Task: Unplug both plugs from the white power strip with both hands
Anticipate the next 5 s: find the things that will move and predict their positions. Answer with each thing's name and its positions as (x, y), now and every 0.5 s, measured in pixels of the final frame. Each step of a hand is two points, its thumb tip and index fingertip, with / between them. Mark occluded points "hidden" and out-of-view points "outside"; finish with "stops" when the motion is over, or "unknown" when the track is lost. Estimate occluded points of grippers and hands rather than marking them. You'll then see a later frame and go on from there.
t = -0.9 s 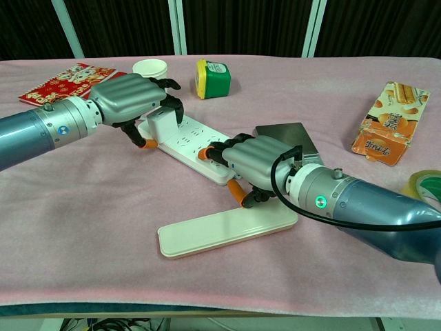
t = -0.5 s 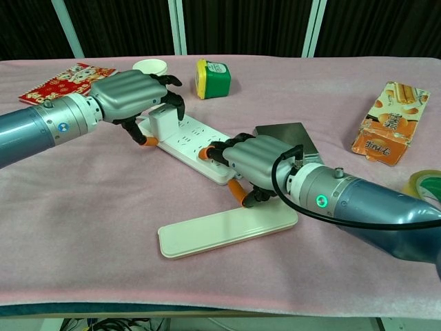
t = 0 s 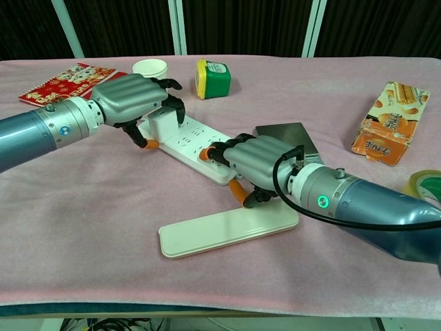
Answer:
white charger plug: (163, 124) (165, 125) (166, 125) (167, 123) (168, 122) (168, 120) (168, 117) (167, 116) (169, 111) (167, 90) (130, 70)
left robot hand: (158, 144)/(181, 123) (161, 145)/(183, 126) (164, 145)/(183, 126) (165, 144)/(184, 126) (165, 142)/(185, 125) (165, 140)/(185, 123) (165, 137)/(184, 120) (165, 137)/(183, 117) (168, 132)/(185, 111) (169, 114)/(185, 89) (135, 99)/(152, 68)
right robot hand: (231, 181)/(201, 157) (232, 181)/(201, 157) (233, 180)/(203, 157) (234, 180)/(204, 156) (234, 179)/(204, 156) (235, 179)/(204, 155) (235, 179)/(205, 156) (235, 180)/(205, 158) (236, 180)/(205, 158) (242, 163)/(212, 140) (282, 110)/(252, 83)

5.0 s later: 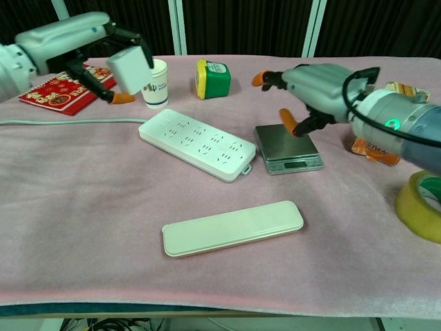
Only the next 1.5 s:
white charger plug: (130, 70) (48, 134) (65, 166) (70, 171)
left robot hand: (135, 99)/(152, 68) (54, 161)/(73, 130) (58, 185)/(80, 148) (44, 169)/(68, 106)
right robot hand: (282, 110)/(252, 83) (398, 104)/(365, 74) outside outside

